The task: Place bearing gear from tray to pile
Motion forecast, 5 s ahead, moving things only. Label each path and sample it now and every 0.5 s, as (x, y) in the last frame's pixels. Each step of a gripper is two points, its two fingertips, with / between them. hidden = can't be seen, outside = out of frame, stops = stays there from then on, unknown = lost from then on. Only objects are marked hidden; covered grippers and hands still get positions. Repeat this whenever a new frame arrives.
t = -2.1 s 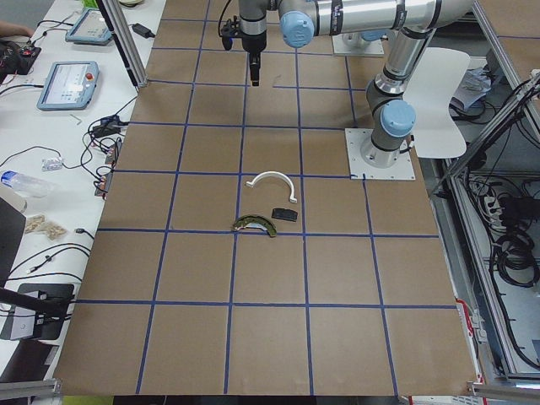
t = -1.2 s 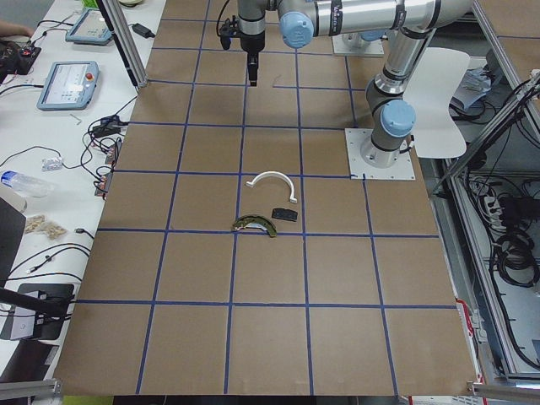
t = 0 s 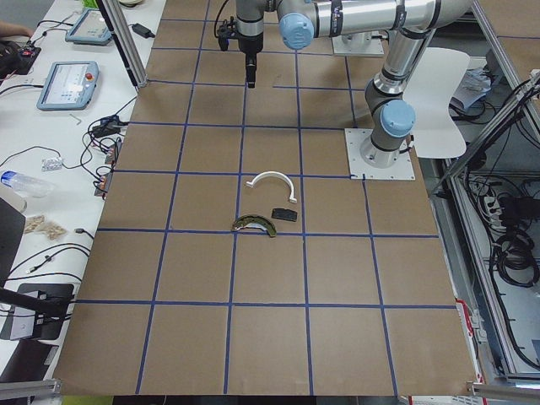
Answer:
robot's right gripper: outside outside outside outside outside outside outside outside outside (253, 6)/(253, 3) (251, 50)/(252, 47)

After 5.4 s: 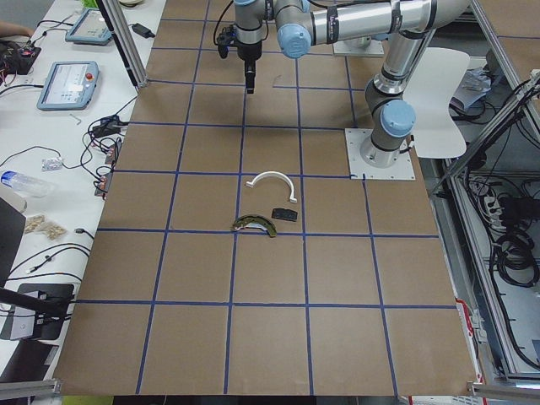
robot's left gripper: (251, 94)/(251, 76) (250, 95)/(250, 77) (248, 93)/(248, 75) (247, 83)/(249, 67) (249, 82)/(252, 68) (248, 87)/(253, 74) (250, 93)/(255, 80) (251, 94)/(255, 84) (252, 94)/(255, 86) (254, 92)/(255, 89) (250, 90)/(251, 87)
robot's right gripper: (253, 72)/(254, 70) (254, 79)/(256, 74) (244, 64)/(247, 53) (236, 25)/(238, 15) outside outside outside outside outside outside outside

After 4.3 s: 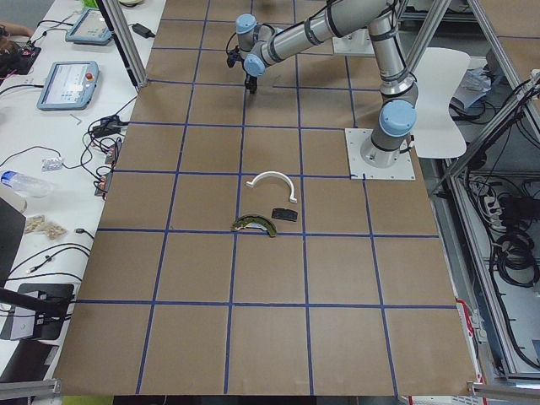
small black bearing gear: (254, 88) (252, 86) (244, 106) (234, 128) (233, 156) (244, 183) (252, 187) (259, 191) (261, 193) stops
small black bearing gear: hidden hidden hidden hidden hidden (243, 16) (248, 52) (253, 88) hidden hidden hidden
robot's left gripper: (253, 93)/(255, 88) (252, 91)/(253, 87) (240, 93)/(241, 89) (227, 120)/(228, 116) (236, 164)/(237, 159) (248, 189)/(249, 183) (255, 194)/(256, 188) (260, 193)/(261, 188) (260, 197)/(261, 182) (240, 186)/(244, 166) (225, 132)/(226, 115)
robot's right gripper: outside outside outside outside outside (242, 22)/(243, 20) (247, 69)/(248, 66) (255, 85)/(257, 81) (243, 66)/(248, 55) (238, 6)/outside outside

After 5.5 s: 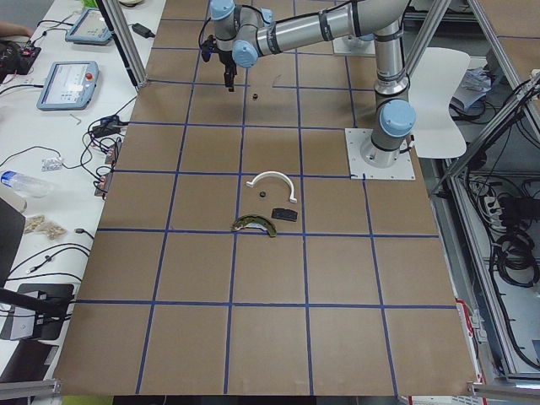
small black bearing gear: (255, 96) (255, 96) (255, 96) (255, 96) (255, 96) (254, 95) (253, 94) (244, 105) (236, 126) (242, 159) (248, 191)
robot's left gripper: (232, 92)/(235, 77) (246, 91)/(249, 75) (252, 100)/(254, 85) (254, 101)/(257, 86) (256, 102)/(258, 89) (256, 101)/(258, 94) (255, 99)/(256, 95) (244, 99)/(244, 95) (236, 133)/(237, 128) (246, 176)/(246, 171) (250, 198)/(252, 193)

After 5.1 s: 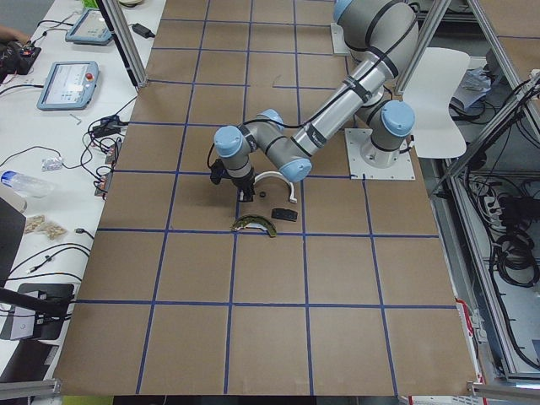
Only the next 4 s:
robot's left gripper: (251, 200)/(252, 194) (256, 201)/(257, 196) (258, 202)/(259, 196) (257, 205)/(260, 190) (248, 196)/(251, 179) (234, 151)/(236, 131) (237, 93)/(240, 74) (250, 75)/(250, 58) (252, 74)/(253, 57)

